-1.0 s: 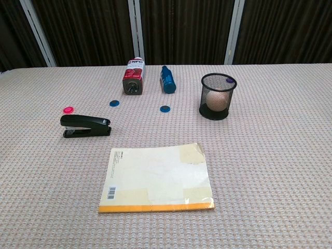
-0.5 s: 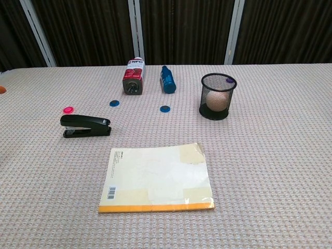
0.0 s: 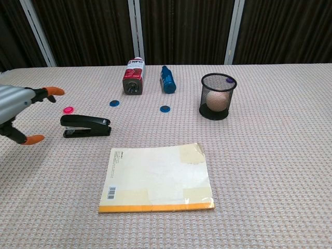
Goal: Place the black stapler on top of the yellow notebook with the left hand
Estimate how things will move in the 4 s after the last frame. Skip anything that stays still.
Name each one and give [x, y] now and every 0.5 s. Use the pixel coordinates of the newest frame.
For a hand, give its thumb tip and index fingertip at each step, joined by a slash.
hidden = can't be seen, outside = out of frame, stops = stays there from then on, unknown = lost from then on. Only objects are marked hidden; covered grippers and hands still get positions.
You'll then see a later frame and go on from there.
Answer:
black stapler: [86, 127] [86, 127] [86, 127] [86, 126] [105, 128] [150, 135] [165, 163] [155, 171] [155, 171]
left robot hand: [45, 137]/[64, 93] [66, 135]/[82, 102] [83, 134]/[95, 111] [94, 132]/[96, 117] [114, 133]/[114, 119] [158, 141]/[159, 126] [174, 172]/[175, 156] [155, 181]/[181, 138] [135, 159]/[165, 97]

